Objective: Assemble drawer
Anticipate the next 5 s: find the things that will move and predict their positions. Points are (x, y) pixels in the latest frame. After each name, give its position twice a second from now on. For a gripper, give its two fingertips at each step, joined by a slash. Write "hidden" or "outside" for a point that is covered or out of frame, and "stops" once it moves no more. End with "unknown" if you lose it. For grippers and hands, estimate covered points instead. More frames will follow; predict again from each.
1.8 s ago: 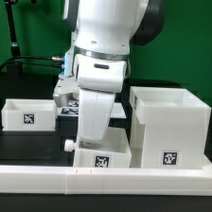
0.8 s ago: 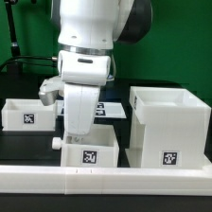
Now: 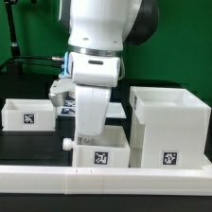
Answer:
white drawer with knob: (99, 148) (107, 149) (110, 149) (111, 149) (111, 150) (110, 151) (108, 152) (111, 152) (115, 152) (117, 152) (119, 152)
robot gripper: (86, 145)/(87, 143) (93, 145)/(93, 143) (95, 146)/(96, 144) (96, 146)/(96, 144) (96, 147)/(96, 145) (96, 149)/(96, 147) (95, 150)/(95, 148) (99, 150)/(99, 148) (103, 150)/(103, 148) (105, 149)/(105, 147) (105, 150)/(105, 148)

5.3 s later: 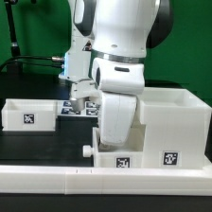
white drawer with knob: (120, 152) (120, 152) (120, 153) (120, 153) (120, 153) (120, 153) (120, 153) (122, 152) (132, 152) (141, 152) (148, 152)
robot gripper: (105, 150)/(104, 148) (104, 149)/(103, 147) (99, 144)/(96, 135) (78, 134)/(78, 123) (73, 140)/(74, 128) (65, 149)/(67, 140) (66, 155)/(66, 152) (76, 157)/(76, 155) (90, 158)/(89, 156) (98, 158)/(98, 156) (100, 158)/(100, 156)

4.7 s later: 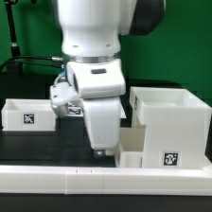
white drawer with knob: (143, 152) (151, 152) (159, 152) stops
robot gripper: (99, 158)/(99, 156) (100, 157)/(100, 155) (101, 156)/(101, 154) (92, 143)/(92, 141) (86, 141)/(86, 139) (80, 134)/(84, 129) (62, 107)/(82, 95) (57, 107)/(87, 98) (51, 104)/(88, 102) (47, 105)/(83, 103) (42, 108)/(78, 106)

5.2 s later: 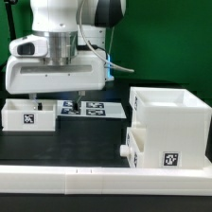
white drawer with knob: (29, 115) (29, 115) (32, 115) (39, 116) (42, 115) (53, 113) (56, 115) (59, 115) (61, 116) (64, 118) (74, 119)
robot gripper: (40, 111)/(75, 109) (43, 118)/(78, 117) (56, 117)/(69, 117) (61, 117)/(65, 117) (64, 115)/(67, 115) (74, 109)/(77, 107) (73, 108)/(76, 107) (68, 109)/(70, 107) (64, 111)/(65, 109) (62, 113)/(63, 111) (68, 115)/(68, 112)

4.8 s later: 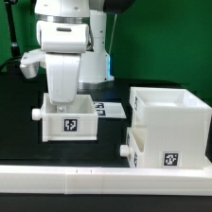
white drawer with knob: (69, 118) (83, 120) (87, 121) (98, 124) (104, 125) (107, 126) (111, 128) (113, 129) (114, 129) (115, 129) (117, 129)
robot gripper: (62, 114)/(63, 111) (76, 116)/(77, 114) (81, 117)/(81, 115) (90, 120)/(90, 118) (96, 121)/(96, 118) (98, 122)/(99, 120) (102, 124)/(102, 121) (104, 124)/(104, 122) (105, 125)/(105, 122) (105, 124)/(105, 122) (107, 124)/(106, 122)

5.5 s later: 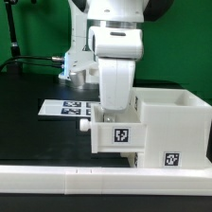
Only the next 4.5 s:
white drawer with knob: (119, 129) (123, 129) (123, 129) (123, 129) (124, 129) (124, 129) (128, 129) (141, 129) (154, 129) (161, 130)
robot gripper: (109, 124)/(109, 122) (109, 125)/(107, 119) (110, 121)/(105, 108) (83, 105)/(80, 95) (82, 114)/(80, 107) (80, 123)/(79, 119) (82, 130)/(82, 128) (95, 131)/(95, 129) (109, 132)/(109, 129) (113, 132)/(113, 130)

